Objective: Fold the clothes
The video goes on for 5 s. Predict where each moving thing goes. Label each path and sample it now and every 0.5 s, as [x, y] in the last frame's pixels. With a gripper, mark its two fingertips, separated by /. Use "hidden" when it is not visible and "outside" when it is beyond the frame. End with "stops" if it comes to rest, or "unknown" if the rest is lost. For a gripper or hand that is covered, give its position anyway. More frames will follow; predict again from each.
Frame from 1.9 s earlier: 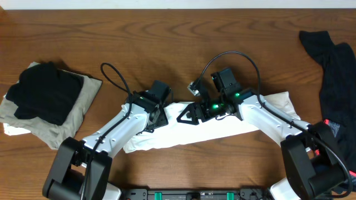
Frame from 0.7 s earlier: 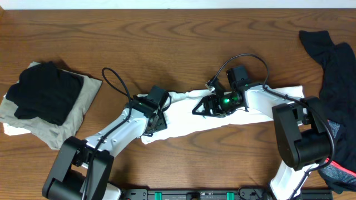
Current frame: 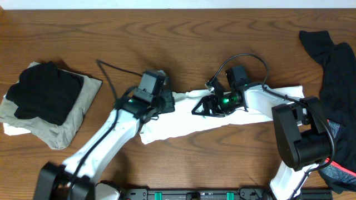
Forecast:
white garment: [215, 113] [215, 113] [212, 111] [211, 110] [210, 109] [209, 109] [209, 109] [209, 109] [210, 108] [217, 106] [218, 105]
robot's left gripper: [171, 101]/[173, 101] [179, 111]/[180, 110] [170, 108]/[171, 107] [166, 106]/[167, 106] stops
robot's right gripper: [193, 113]/[202, 115] [193, 113]/[202, 115] [192, 109]/[204, 111] [246, 86]/[263, 91] [282, 96]/[297, 104] [280, 100]/[294, 107] [280, 101]/[290, 105] [282, 100]/[288, 104] [286, 95]/[286, 95] [299, 66]/[299, 66] [299, 78]/[299, 78]

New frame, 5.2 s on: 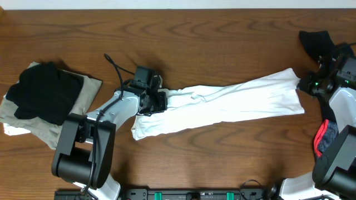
white garment: [217, 106] [217, 106] [217, 106] [218, 106] [221, 106] [225, 107] [214, 109] [205, 110] [202, 111] stops
robot's left gripper: [164, 106]/[166, 106] [164, 106]/[166, 106] [164, 106]/[166, 106] [164, 106]/[166, 106] [156, 106]/[158, 106] [153, 104]/[155, 104] [153, 105]/[155, 105] [153, 105]/[155, 105] [153, 106]/[155, 106] [153, 106]/[155, 106] [147, 106]/[156, 106]
robot's right gripper: [303, 81]/[303, 81] [302, 94]/[307, 97] [294, 92]/[307, 99] [287, 96]/[289, 96] [292, 98]/[292, 98] [308, 91]/[308, 91] [283, 85]/[283, 85] [234, 91]/[234, 91] [222, 106]/[222, 106] [216, 114]/[219, 113] [226, 99]/[234, 97]

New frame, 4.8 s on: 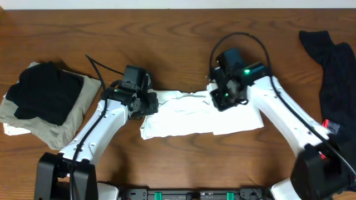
white garment: [202, 112] [202, 112] [202, 112] [202, 113] [203, 114] [190, 109] [178, 103] [177, 101] [188, 103] [187, 104] [191, 104]
robot's left gripper: [153, 106]/[155, 106] [140, 106]/[153, 104] [137, 108]/[156, 105] [151, 112]/[165, 108] [161, 118]/[162, 117] [124, 114]/[124, 114] [123, 88]/[124, 88] [177, 94]/[178, 94] [196, 101]/[197, 101] [205, 117]/[213, 121] [158, 79]/[166, 80]
robot's right gripper: [215, 105]/[221, 103] [226, 103]/[233, 102] [222, 111]/[229, 109] [222, 111]/[229, 109] [222, 111]/[228, 110] [224, 78]/[240, 75] [267, 77]/[284, 79] [269, 80]/[285, 82] [268, 81]/[283, 83] [267, 80]/[283, 82] [235, 84]/[240, 82]

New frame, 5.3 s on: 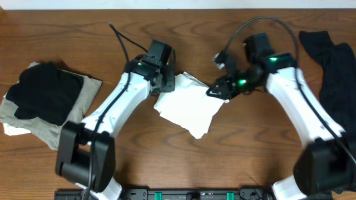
white garment: [191, 104] [189, 105] [193, 105] [197, 105] [201, 105] [201, 104] [199, 105] [198, 110] [200, 113] stops
robot's left gripper: [162, 83]/[170, 83] [173, 91]/[180, 91] [175, 93]/[182, 93] [168, 115]/[170, 114] [163, 130]/[163, 130] [160, 67]/[173, 68] [171, 77]/[184, 80] [172, 113]/[180, 115] [168, 126]/[172, 127] [167, 109]/[178, 111] [170, 107]/[190, 113]
robot's right gripper: [208, 93]/[212, 91] [202, 112]/[205, 112] [208, 114]/[212, 114] [205, 99]/[212, 99] [208, 84]/[218, 83] [223, 80]/[232, 78] [214, 111]/[222, 109] [211, 111]/[221, 107] [212, 104]/[227, 99] [216, 106]/[231, 101] [217, 108]/[232, 103]

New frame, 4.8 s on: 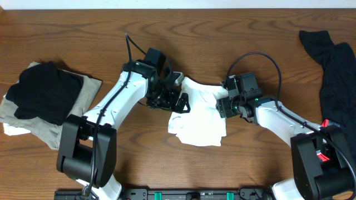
white garment: [199, 113] [199, 113] [205, 117] [188, 109] [140, 89] [92, 69] [61, 73] [45, 79] [56, 72] [52, 86] [48, 88]
robot's left gripper: [169, 105]/[190, 111] [171, 112]/[190, 117] [192, 121]/[208, 127] [190, 125]/[190, 125] [133, 103]/[133, 103] [80, 71]/[81, 71] [23, 81]/[24, 81] [35, 72]/[36, 71] [47, 76]/[48, 76] [33, 91]/[39, 87] [11, 117]/[14, 112]
robot's right gripper: [217, 107]/[232, 102] [217, 108]/[233, 104] [217, 108]/[233, 104] [219, 110]/[234, 105] [242, 76]/[261, 73] [243, 84]/[262, 81] [243, 86]/[262, 83] stops

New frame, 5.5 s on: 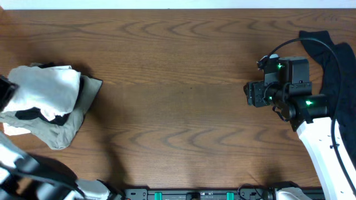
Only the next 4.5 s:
white garment: [43, 91] [42, 92] [43, 93] [42, 97] stops
robot's left gripper: [12, 85]/[14, 84] [46, 58]/[50, 55] [57, 84]/[58, 80] [56, 89]/[54, 82] [56, 87]/[57, 77] [86, 56]/[112, 61] [120, 65]/[146, 75] [100, 107]/[133, 119] [91, 128]/[127, 139] [91, 128]/[127, 139]
robot's right gripper: [245, 88]/[265, 84] [245, 88]/[265, 85] [245, 90]/[265, 87] [247, 90]/[267, 87] [243, 90]/[270, 86] [242, 78]/[271, 73] [243, 80]/[272, 76] [265, 108]/[298, 107] [258, 138]/[288, 139] [258, 141]/[288, 142]

